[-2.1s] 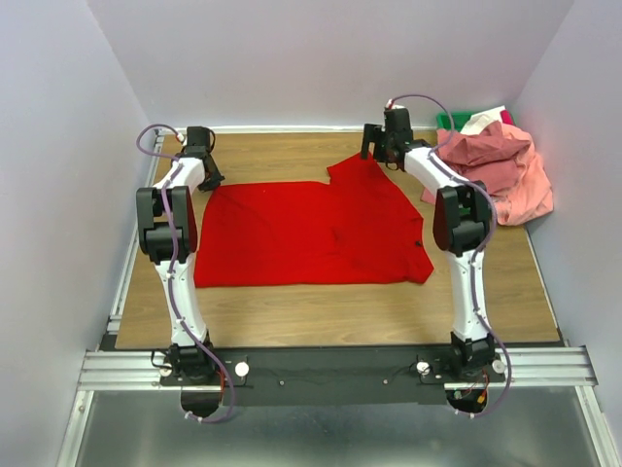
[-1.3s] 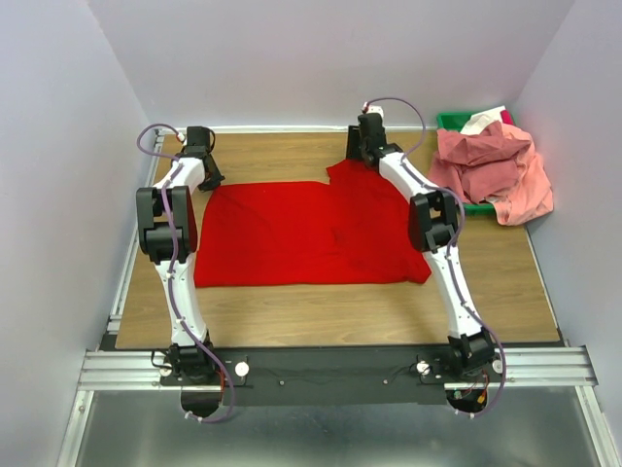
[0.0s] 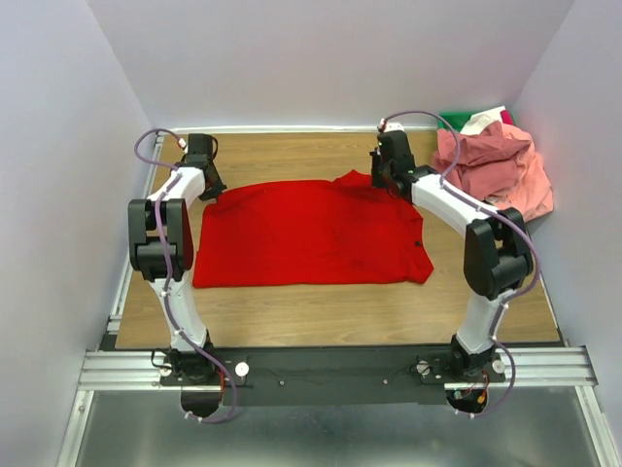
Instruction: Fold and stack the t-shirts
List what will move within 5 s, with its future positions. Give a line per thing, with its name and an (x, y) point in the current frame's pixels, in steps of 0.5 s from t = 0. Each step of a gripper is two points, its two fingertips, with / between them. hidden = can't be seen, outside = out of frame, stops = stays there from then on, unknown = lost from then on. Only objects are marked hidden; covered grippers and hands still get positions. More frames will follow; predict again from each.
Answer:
red t-shirt: (314, 232) (312, 237) (311, 242) (312, 246) (311, 245) (312, 248) stops
robot's left gripper: (214, 195)/(214, 195) (208, 193)/(208, 193) (203, 199)/(203, 199) (206, 204)/(206, 204) (197, 211)/(207, 205) (181, 210)/(205, 188) (261, 205)/(287, 194) (257, 224)/(284, 215) (220, 241)/(245, 226) (200, 251)/(224, 232) (241, 240)/(268, 228)
robot's right gripper: (376, 177)/(376, 177) (388, 188)/(388, 188) (394, 198)/(394, 198) (397, 211)/(397, 211) (399, 226)/(399, 226) (389, 247)/(418, 252) (365, 230)/(392, 235) (362, 233)/(389, 241) (362, 230)/(388, 240) (363, 232)/(390, 241) (369, 236)/(396, 245)

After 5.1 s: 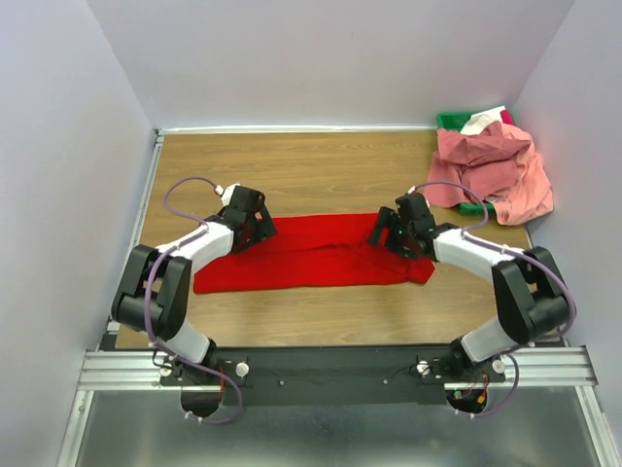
red t-shirt: (313, 252) (321, 245) (333, 243) (346, 243) (346, 243) (346, 243) (346, 243) (346, 243) (346, 243) (347, 246) (348, 249)
robot's left gripper: (243, 243)/(270, 232) (271, 260)/(299, 254) (328, 291)/(354, 298) (301, 256)/(329, 255) (291, 266)/(320, 264) (285, 271)/(314, 270) (283, 274)/(312, 273) (281, 271)/(310, 269) (280, 273)/(309, 271) stops
robot's right gripper: (369, 240)/(396, 250) (351, 189)/(377, 195) (333, 166)/(357, 166) (340, 172)/(366, 168) (358, 178)/(359, 178) (349, 181)/(355, 180) (344, 181)/(352, 179) (345, 181)/(353, 179) (346, 184)/(350, 183) (358, 190)/(358, 190) (368, 199)/(368, 199)

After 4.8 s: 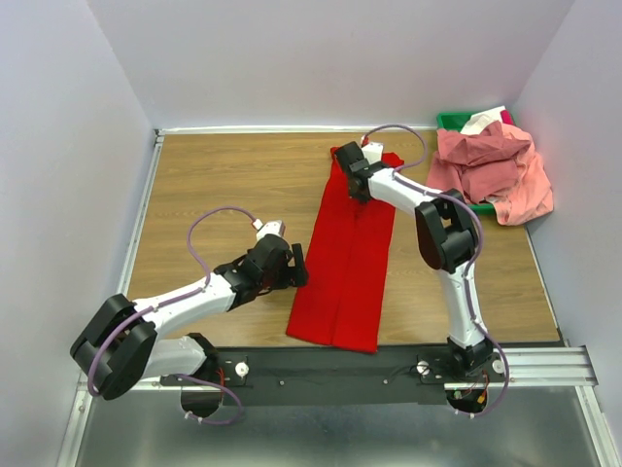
red t-shirt: (348, 249) (348, 249) (348, 249) (348, 249) (347, 245) (346, 229) (346, 226) (346, 226) (345, 228) (345, 229) (346, 211)
robot's left gripper: (278, 276)/(307, 274) (278, 276)/(307, 275) (278, 275)/(307, 273) (281, 274)/(309, 272) (284, 278)/(311, 280) (286, 289)/(313, 291) (300, 301)/(309, 302) (306, 307)/(306, 307) (305, 311)/(305, 311) (306, 309)/(306, 309) (324, 260)/(324, 260)
robot's right gripper: (364, 195)/(364, 195) (372, 199)/(373, 199) (374, 211)/(384, 215) (354, 188)/(383, 198) (338, 188)/(365, 194) (325, 172)/(352, 174) (358, 196)/(386, 203) (364, 267)/(388, 276) (368, 306)/(390, 315) (380, 315)/(380, 315) (374, 269)/(374, 269)

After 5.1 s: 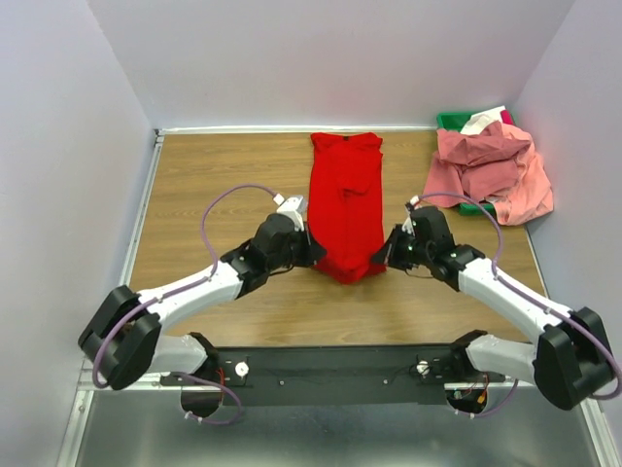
red t-shirt: (346, 207) (345, 196) (345, 192) (345, 192) (345, 192) (345, 192) (345, 189) (345, 189) (345, 189) (345, 190) (344, 208)
robot's left gripper: (325, 250)/(325, 250) (328, 201)/(328, 201) (325, 187)/(325, 187) (320, 190)/(320, 190) (297, 193)/(324, 189) (282, 220)/(309, 216) (284, 229)/(310, 224) (298, 243)/(319, 240) (305, 238)/(316, 236) (309, 236)/(309, 236) (309, 259)/(309, 259)
robot's right gripper: (372, 258)/(372, 258) (366, 210)/(366, 210) (367, 196)/(367, 196) (372, 197)/(372, 197) (357, 188)/(381, 196) (326, 196)/(349, 200) (325, 180)/(348, 184) (370, 228)/(396, 236) (371, 242)/(389, 249) (376, 242)/(381, 244) (383, 264)/(383, 264)

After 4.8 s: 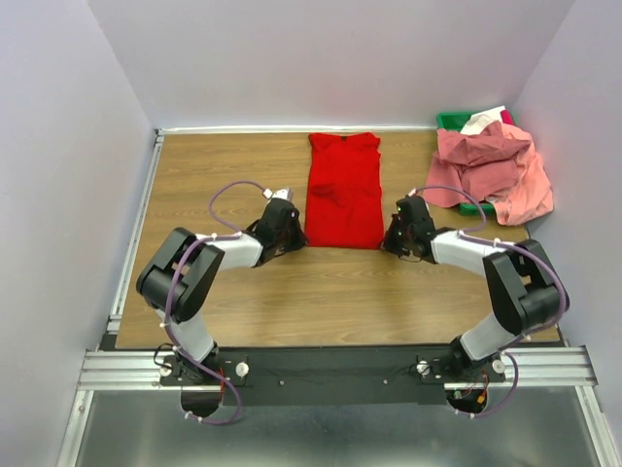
red t-shirt: (344, 192) (345, 233) (345, 225) (343, 222) (336, 220) (336, 218) (338, 214) (338, 213) (338, 213) (341, 219) (341, 221)
robot's left gripper: (307, 240)/(307, 240) (311, 286)/(311, 286) (311, 247)/(311, 247) (300, 219)/(300, 219) (289, 209)/(289, 209) (298, 183)/(298, 183) (299, 173)/(310, 170) (298, 179)/(325, 175) (308, 214)/(333, 212) (314, 231)/(340, 230) (289, 238)/(317, 234)
robot's right gripper: (380, 246)/(380, 246) (386, 284)/(386, 284) (403, 248)/(403, 248) (392, 215)/(392, 215) (380, 204)/(380, 204) (383, 197)/(383, 197) (383, 190)/(385, 192) (365, 181)/(387, 193) (348, 222)/(370, 232) (353, 218)/(377, 227) (364, 210)/(390, 216)

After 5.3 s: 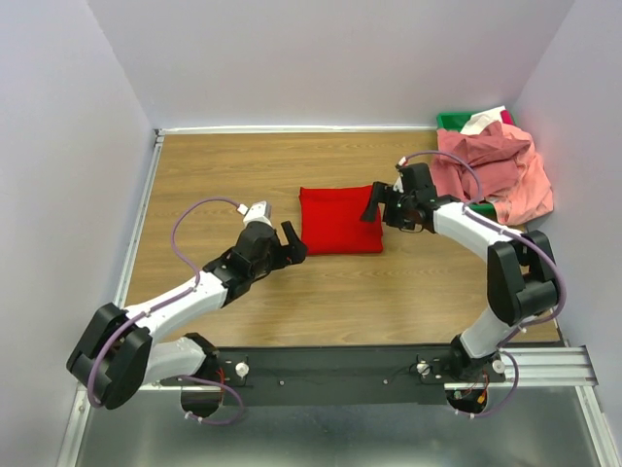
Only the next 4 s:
red t-shirt: (341, 221) (341, 221) (341, 221) (340, 210) (286, 182) (240, 165) (199, 159) stops
robot's left gripper: (279, 253)/(306, 247) (283, 239)/(310, 232) (302, 225)/(317, 222) (313, 212)/(313, 212) (257, 179)/(257, 179) (210, 159)/(210, 159) (170, 150)/(170, 150) (146, 134)/(174, 136) (204, 127)/(237, 122)
robot's right gripper: (362, 218)/(388, 224) (361, 227)/(387, 231) (369, 227)/(397, 232) (371, 227)/(399, 232) (375, 225)/(404, 230) (383, 224)/(412, 229) (387, 226)/(417, 231) (391, 228)/(421, 233) (403, 218)/(433, 229)

